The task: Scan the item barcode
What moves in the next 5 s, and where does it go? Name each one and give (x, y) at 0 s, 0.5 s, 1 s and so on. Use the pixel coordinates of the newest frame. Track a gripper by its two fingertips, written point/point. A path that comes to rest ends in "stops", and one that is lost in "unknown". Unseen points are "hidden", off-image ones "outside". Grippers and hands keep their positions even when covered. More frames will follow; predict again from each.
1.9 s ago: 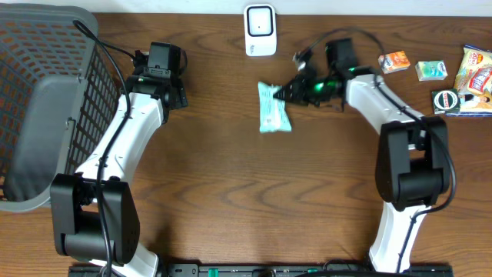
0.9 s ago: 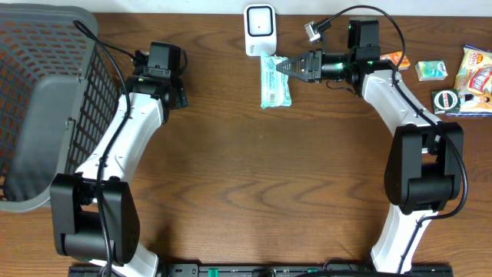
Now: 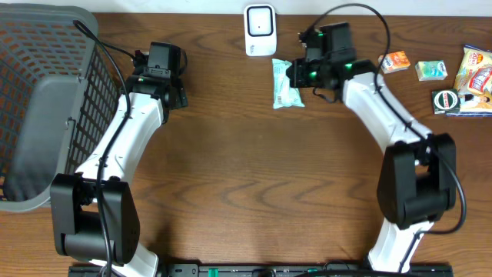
light teal wipes packet: (287, 84) (289, 93) (284, 109) hidden (287, 118) (287, 120) (286, 120) (285, 121) (281, 112) (269, 52) (259, 13)
robot's right gripper: (289, 71)/(289, 71) (301, 83)/(301, 83) (263, 106)/(279, 99) (269, 98)/(294, 89) (272, 115)/(291, 108) (277, 118)/(290, 113) (271, 116)/(293, 107) (273, 117)/(293, 109) (280, 115)/(280, 115) (267, 48)/(268, 48) (256, 5)/(257, 5)

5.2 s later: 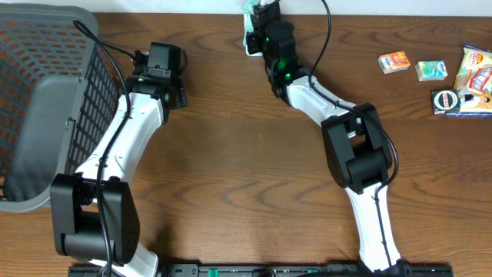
light teal wipes packet: (257, 11) (280, 18) (345, 52) (411, 85) (415, 88) stops
robot's right gripper: (256, 14)/(257, 14) (289, 9)/(290, 9) (405, 63)/(420, 66) (397, 66)/(434, 75) (363, 58)/(409, 59) (354, 126)/(400, 122) (335, 154)/(375, 148) (334, 155)/(374, 149) (337, 165)/(376, 160) (342, 159)/(382, 154) (349, 158)/(390, 155)

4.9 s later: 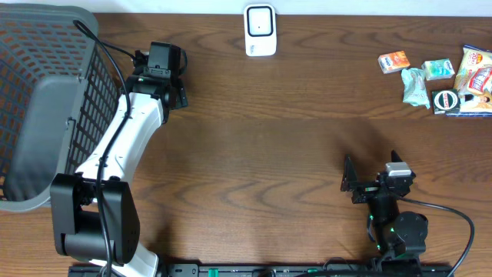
robot's left gripper: (131, 101)/(168, 95) (131, 101)/(168, 95) (131, 101)/(168, 95) (131, 101)/(168, 95) (131, 101)/(168, 95) (131, 101)/(168, 95) (131, 101)/(168, 95) (129, 100)/(166, 95) (140, 123)/(177, 121) (148, 133)/(185, 130) (155, 123)/(192, 119)
robot's right gripper: (348, 156)/(390, 153) (357, 157)/(400, 156) stops

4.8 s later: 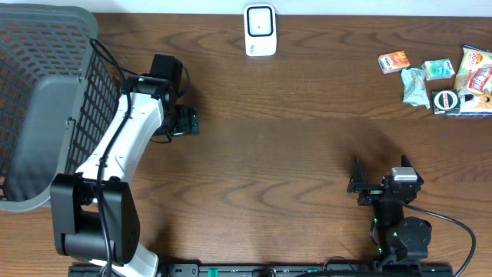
robot's left gripper: (151, 133)/(188, 130) (151, 124)/(190, 121) (142, 167)/(181, 165) (139, 162)/(177, 161) (123, 155)/(163, 151) (122, 161)/(160, 155) stops

